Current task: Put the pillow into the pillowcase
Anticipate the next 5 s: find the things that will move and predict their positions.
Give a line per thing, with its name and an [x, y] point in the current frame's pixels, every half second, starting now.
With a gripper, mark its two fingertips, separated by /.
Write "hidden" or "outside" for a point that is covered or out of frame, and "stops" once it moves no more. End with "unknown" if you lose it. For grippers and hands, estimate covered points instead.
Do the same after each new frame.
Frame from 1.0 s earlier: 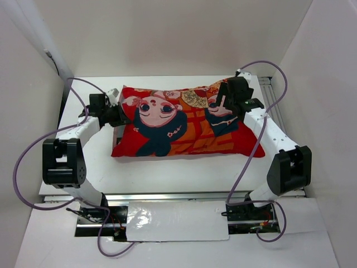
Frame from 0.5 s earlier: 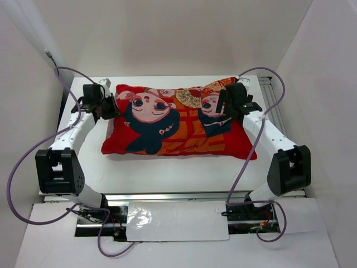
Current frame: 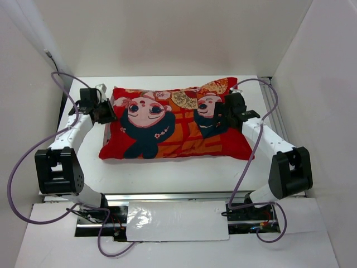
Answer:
pillow in red cartoon-print pillowcase: [175, 123] [175, 123] [175, 123] [174, 123] [169, 123] [163, 123] [163, 123] [162, 123] [158, 121] [153, 120] [153, 120]
robot's left gripper: [115, 119]/[117, 118] [106, 127]/[116, 123] [114, 130]/[119, 127] [110, 126]/[110, 126] [89, 112]/[89, 112] [78, 133]/[91, 121] [82, 106]/[94, 96] [104, 108]/[112, 103] [103, 100]/[103, 100] [93, 91]/[93, 91] [88, 91]/[97, 88]
robot's right gripper: [216, 122]/[233, 124] [215, 122]/[232, 124] [213, 121]/[231, 122] [213, 120]/[230, 121] [214, 123]/[231, 124] [214, 124]/[232, 126] [215, 122]/[233, 124] [213, 122]/[231, 124] [214, 124]/[230, 125] [210, 129]/[226, 130] [206, 134]/[222, 134]

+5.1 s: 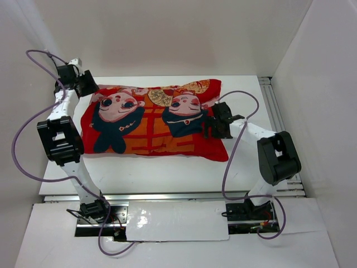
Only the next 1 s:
pillow in red cartoon-print pillowcase: [153, 120] [153, 120] [164, 123]
robot's left gripper: [90, 91]/[99, 88] [105, 99]/[105, 99] [102, 101]/[102, 101]
robot's right gripper: [207, 137]/[223, 137] [220, 142]/[225, 143] [240, 146]/[240, 146]

